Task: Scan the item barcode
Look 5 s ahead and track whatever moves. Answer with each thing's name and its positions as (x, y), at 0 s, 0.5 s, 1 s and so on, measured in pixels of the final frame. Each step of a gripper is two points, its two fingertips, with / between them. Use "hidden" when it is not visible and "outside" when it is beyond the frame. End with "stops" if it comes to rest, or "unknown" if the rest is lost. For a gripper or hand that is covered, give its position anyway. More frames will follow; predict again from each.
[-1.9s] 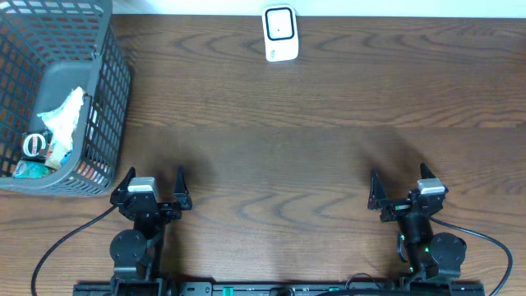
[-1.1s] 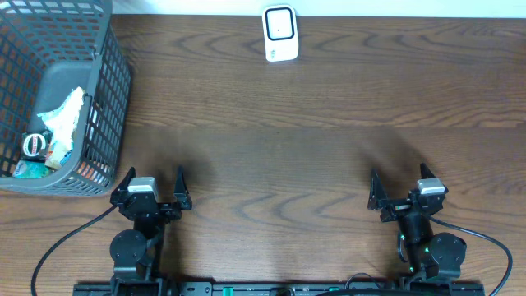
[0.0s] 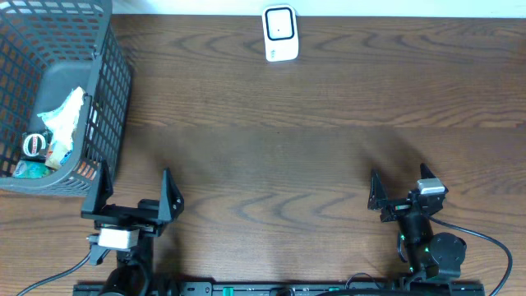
white snack bag: (62, 127) (62, 127) (62, 127) (63, 127) (63, 126) (64, 125) (46, 93) (15, 50) (96, 37) (228, 49) (306, 94)
robot's left gripper: (105, 159)/(162, 167) (106, 52)/(170, 69) outside outside/(44, 74) (26, 121)/(70, 116) (47, 134)/(77, 131) (63, 121)/(65, 121) outside outside (247, 27)/(248, 26) (309, 99)/(313, 98)

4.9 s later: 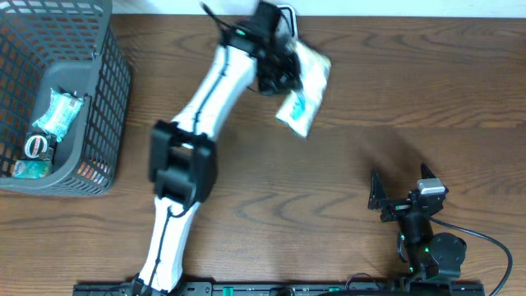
white snack bag: (303, 89) (319, 113) (319, 113) (319, 113) (319, 113) (319, 113) (319, 113) (319, 113) (319, 113) (319, 113) (323, 114)
light teal wrapped packet: (58, 114) (58, 114) (58, 114) (58, 114) (58, 114) (58, 114) (59, 115) (61, 113) (38, 57) (116, 23) (200, 40)
robot's left gripper: (303, 90)/(304, 90) (309, 106)/(319, 105) (243, 30)/(263, 30) outside/(29, 9) outside/(36, 74) (38, 97)/(70, 98) (44, 112)/(74, 112) (62, 117)/(65, 117) (21, 41)/(25, 39) outside (247, 63)/(251, 62)

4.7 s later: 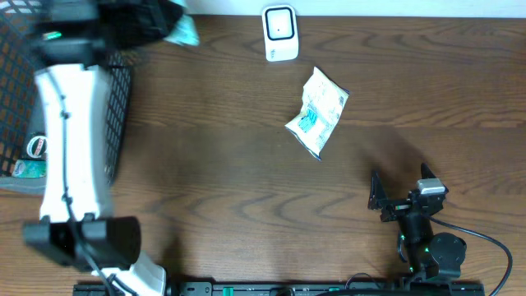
white snack bag: (319, 113) (326, 115) (334, 118) (339, 120) stops
light teal wrapped packet: (178, 23) (216, 52) (254, 81) (285, 104) (286, 106) stops
robot's left gripper: (187, 20)/(191, 18) (270, 90)/(274, 90) (315, 116)/(319, 116) (276, 102)/(280, 102) (281, 110)/(296, 110) (213, 39)/(235, 36) (26, 62)/(51, 45) (12, 141)/(33, 125) (54, 149)/(81, 116) (86, 172)/(100, 136) (90, 185)/(100, 156)

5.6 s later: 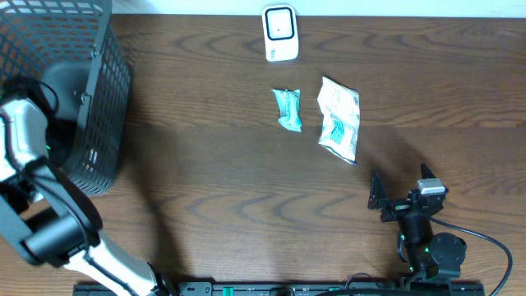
orange tissue pack: (82, 156) (21, 85) (131, 48) (227, 83) (254, 102) (260, 110) stops
robot's left gripper: (82, 159)/(84, 154) (7, 83)/(8, 75) (136, 46)/(142, 42) (239, 82)/(245, 81) (254, 108)/(272, 107) (232, 80)/(261, 76) (56, 49)/(90, 26) (21, 138)/(37, 107) (33, 162)/(43, 133) (30, 176)/(36, 147) (30, 186)/(34, 157)

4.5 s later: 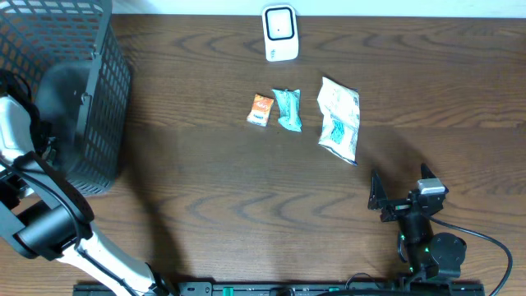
teal tissue pack: hidden hidden hidden hidden hidden (154, 35) (202, 75) (237, 109) (237, 113) stops
robot's left gripper: (30, 176)/(36, 147) (30, 186)/(34, 157) (32, 180)/(34, 163) (38, 178)/(39, 170) (10, 131)/(10, 121) (117, 43)/(122, 37) (227, 79)/(236, 78) (227, 99)/(247, 100) (172, 56)/(201, 52) (34, 94)/(44, 63) (30, 132)/(35, 99)

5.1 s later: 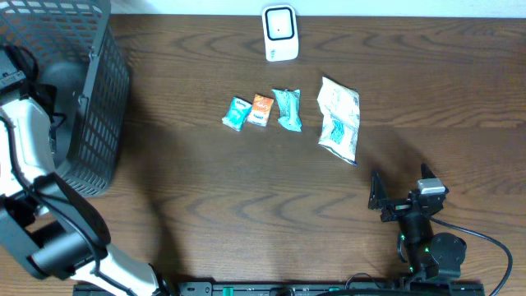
dark box with white ring: (39, 141) hidden hidden hidden hidden hidden (181, 38) (204, 77) (205, 99) (206, 104) (206, 104)
robot's left gripper: (33, 139)/(38, 103) (40, 158)/(41, 124) (38, 162)/(39, 129) (37, 158)/(40, 137) (30, 138)/(31, 115) (29, 54)/(29, 25) (184, 39)/(207, 35) (194, 80)/(216, 79) (192, 93)/(217, 93) (185, 75)/(217, 75) (93, 40)/(138, 19)

